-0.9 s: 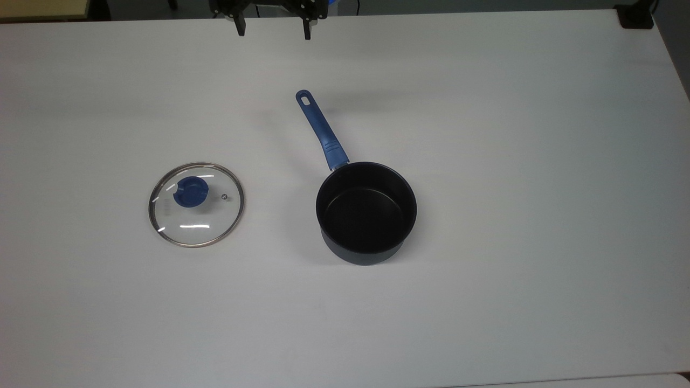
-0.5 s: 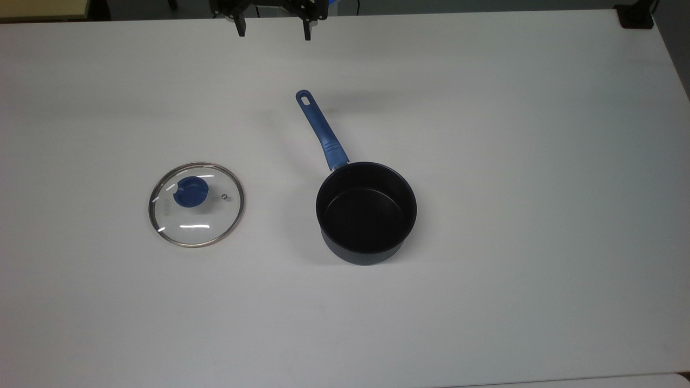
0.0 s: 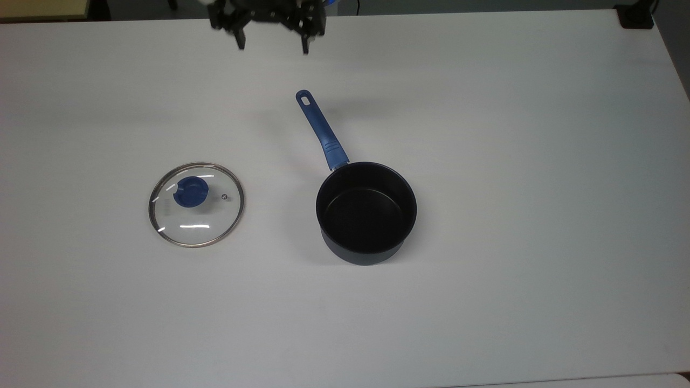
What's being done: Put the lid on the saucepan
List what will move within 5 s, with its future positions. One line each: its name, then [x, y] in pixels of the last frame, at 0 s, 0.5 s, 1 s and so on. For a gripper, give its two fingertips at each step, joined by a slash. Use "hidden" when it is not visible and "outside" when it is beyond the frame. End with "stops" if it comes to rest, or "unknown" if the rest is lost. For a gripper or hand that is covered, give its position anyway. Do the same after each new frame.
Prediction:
glass lid with blue knob: [196, 204] [196, 204] [196, 204] [195, 205] [195, 205] [195, 205] [195, 205] [192, 205] [194, 204] [221, 200] [301, 199]
robot gripper: [241, 48]/[305, 53] [184, 130]/[240, 143] [154, 166]/[208, 178] [155, 183]/[206, 194] [155, 184]/[206, 196] [157, 185]/[207, 198] [160, 187]/[208, 200] [167, 191]/[204, 202] [172, 191]/[205, 201] [197, 186]/[234, 195] [279, 183]/[318, 190]

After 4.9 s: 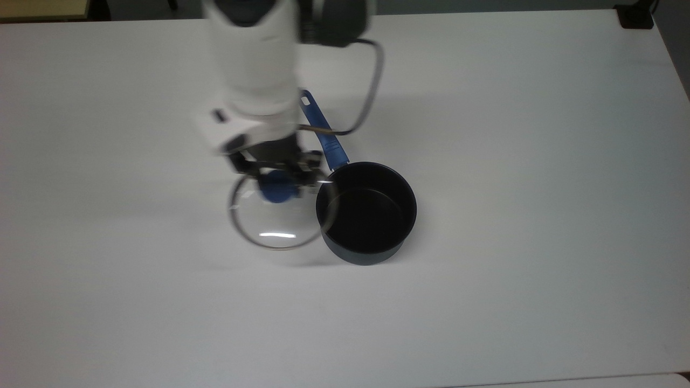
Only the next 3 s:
glass lid with blue knob: [282, 200] [353, 196] [367, 200] stops
robot gripper: [260, 183]/[299, 193] [333, 181]/[373, 183] [349, 184]/[389, 187] [355, 187]/[394, 192] [348, 183]/[396, 188] [319, 141]/[383, 148] [280, 74]/[345, 82]

